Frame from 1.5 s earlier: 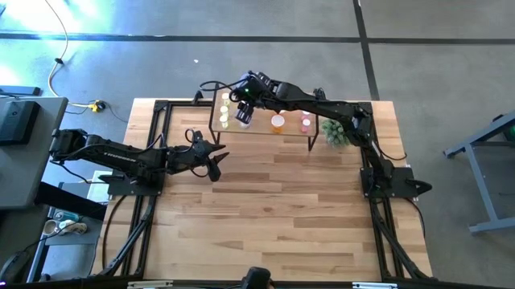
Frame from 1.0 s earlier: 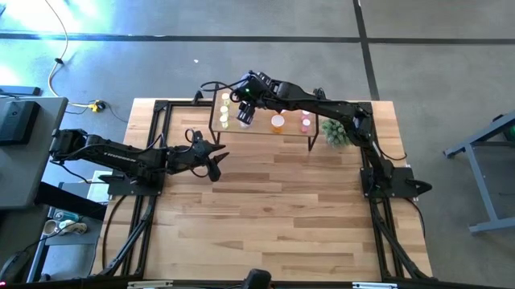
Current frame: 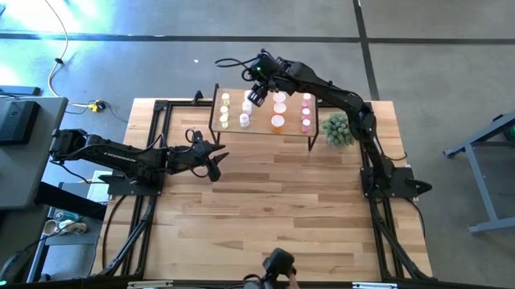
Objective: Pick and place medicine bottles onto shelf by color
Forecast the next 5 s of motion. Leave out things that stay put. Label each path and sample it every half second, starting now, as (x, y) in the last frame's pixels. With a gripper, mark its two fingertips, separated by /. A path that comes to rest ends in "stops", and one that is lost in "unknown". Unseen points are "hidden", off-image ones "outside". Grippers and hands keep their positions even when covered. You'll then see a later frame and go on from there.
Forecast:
robot's left gripper: (226, 147)/(229, 153) (226, 147)/(229, 153) (228, 151)/(230, 157) (222, 143)/(224, 149) (209, 134)/(211, 140) (212, 149)/(212, 155) (209, 164)/(208, 170) (205, 167)/(203, 173) (205, 158)/(205, 164) stops
robot's right gripper: (256, 87)/(263, 79) (264, 84)/(271, 75) (276, 81)/(283, 71) (297, 77)/(305, 68) (316, 91)/(324, 82) (339, 111)/(347, 104) (344, 135)/(348, 127) (341, 140)/(341, 131) (325, 156)/(324, 147) (324, 160)/(323, 151) (324, 160)/(323, 152)

